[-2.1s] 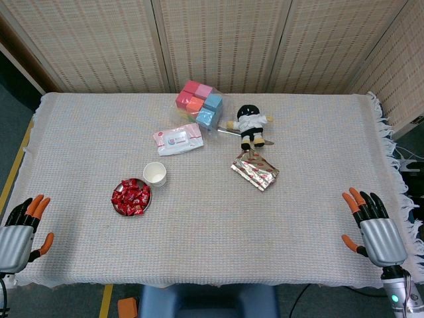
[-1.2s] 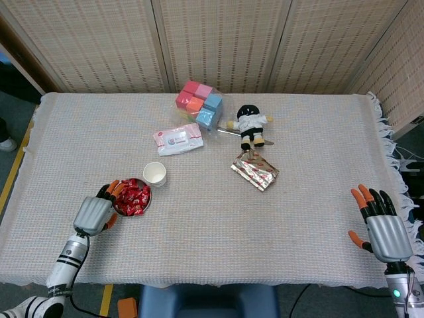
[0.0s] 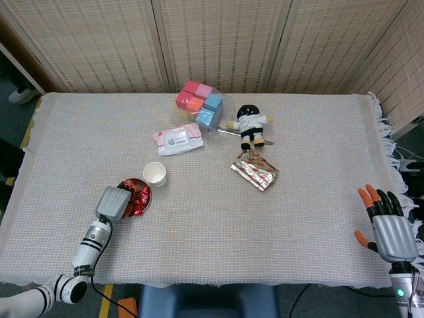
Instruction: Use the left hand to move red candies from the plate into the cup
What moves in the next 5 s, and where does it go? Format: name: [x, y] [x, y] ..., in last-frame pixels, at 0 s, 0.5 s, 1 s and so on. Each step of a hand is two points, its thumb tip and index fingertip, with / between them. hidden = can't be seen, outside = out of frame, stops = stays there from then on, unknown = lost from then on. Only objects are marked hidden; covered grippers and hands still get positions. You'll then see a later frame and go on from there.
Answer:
red wrapped candy: hidden hidden [127, 193] [130, 186] [150, 178] [153, 179] [156, 177] stops
red wrapped candy: [141, 201] [141, 202] [144, 204] [151, 207] stops
left robot hand: [132, 205]/[136, 187] [132, 200]/[133, 189] [128, 193]/[129, 184] [129, 182]/[129, 173] [149, 173]/[150, 164] [152, 175]/[155, 164] [152, 176]/[159, 160] [117, 206]/[123, 182] [105, 220]/[110, 194] [110, 219]/[114, 198] [115, 218]/[118, 200]
right robot hand: [355, 232]/[358, 189] [355, 233]/[359, 190] [355, 233]/[358, 190] [354, 234]/[357, 191] [355, 233]/[357, 190] [355, 233]/[359, 190] [354, 234]/[357, 191] [351, 235]/[353, 192] [349, 236]/[350, 193] stops

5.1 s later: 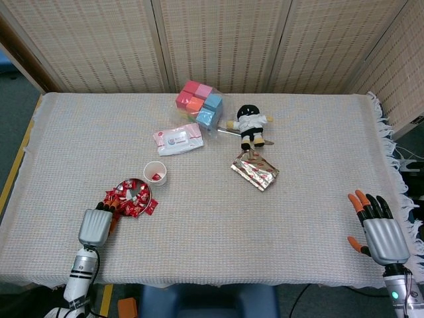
red wrapped candy: [116, 215] [118, 215] [118, 215] [117, 216] [115, 217] [117, 212] [130, 191] [156, 166] [157, 172] [158, 175] [160, 175]
left robot hand: [116, 219]/[119, 201] [118, 218]/[120, 205] [119, 219]/[118, 207] [120, 220]/[118, 208] [119, 221]/[118, 207] [121, 216]/[120, 202] [133, 195]/[133, 181] [158, 170]/[160, 155] [158, 176]/[163, 156] [156, 177]/[161, 151] [150, 183]/[157, 154]

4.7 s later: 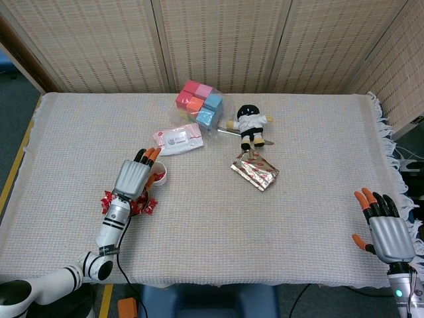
red wrapped candy: hidden hidden [128, 207] [128, 207] [127, 207] [126, 207] [126, 206] [125, 206] [124, 205] [122, 203] [119, 200]
left robot hand: [154, 176]/[160, 148] [148, 188]/[155, 158] [128, 215]/[134, 189] [128, 220]/[135, 193] [124, 213]/[130, 188] [123, 211]/[130, 192] [124, 211]/[131, 195] [125, 211]/[129, 197] [125, 210]/[128, 197] [123, 206]/[125, 195] [120, 202]/[122, 191]

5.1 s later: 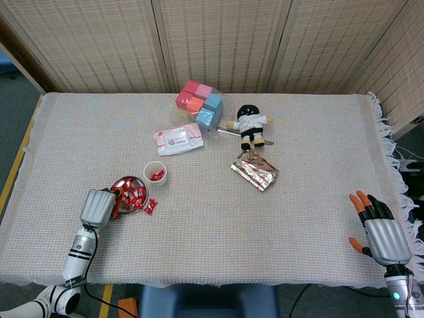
red wrapped candy: [118, 199] [131, 177] hidden hidden [159, 172] stops
red wrapped candy: [113, 215] [113, 215] [113, 215] [113, 215] [113, 215] [113, 215] [113, 215] [113, 215] [113, 215] [114, 217] [117, 223]
red wrapped candy: hidden hidden [106, 196] [106, 196] [106, 196] hidden [106, 197] [106, 198] [106, 203] [107, 210] [110, 219]
left robot hand: [120, 201]/[121, 189] [134, 178]/[137, 166] [158, 172]/[161, 162] [159, 171]/[162, 160] [157, 177]/[164, 158] [136, 193]/[142, 168] [105, 221]/[108, 190] [106, 221]/[107, 190] [107, 217]/[109, 187] [108, 219]/[112, 190] [110, 227]/[114, 194]

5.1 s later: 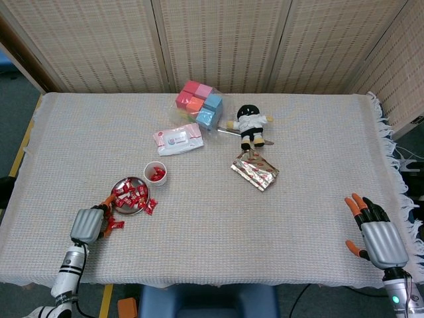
red wrapped candy: [117, 225] [119, 227] [121, 230] [121, 228] [137, 197] [153, 176] stops
red wrapped candy: [111, 221] [115, 222] [117, 226] [117, 224] [135, 192] [151, 171] [151, 171] [157, 174] stops
red wrapped candy: hidden [105, 224] [104, 232] [103, 233] [103, 233] hidden hidden hidden [103, 233] [103, 233] [110, 218]
left robot hand: [111, 229]/[115, 195] [112, 229]/[114, 209] [113, 232]/[115, 217] [114, 230]/[116, 216] [130, 198]/[132, 184] [145, 178]/[149, 164] [144, 175]/[147, 160] [139, 184]/[144, 164] [107, 230]/[111, 215] [101, 238]/[105, 224] [108, 222]/[112, 209]

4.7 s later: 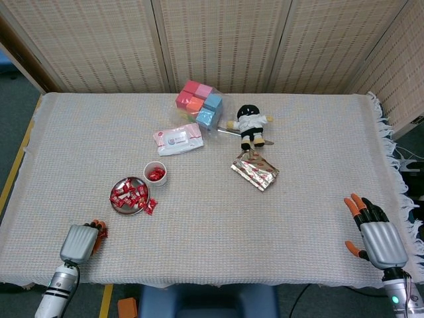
red wrapped candy: [103, 233] [116, 207] [131, 183] [149, 173] [156, 173] stops
left robot hand: [101, 238]/[105, 225] [113, 211]/[116, 198] [129, 186]/[131, 173] [147, 177]/[150, 163] [153, 178]/[159, 160] [149, 206]/[158, 186] [148, 216]/[162, 197] [150, 213]/[159, 196] [151, 213]/[161, 199] stops
right robot hand: [345, 242]/[344, 198] [346, 240]/[346, 197] [348, 239]/[348, 196] stops

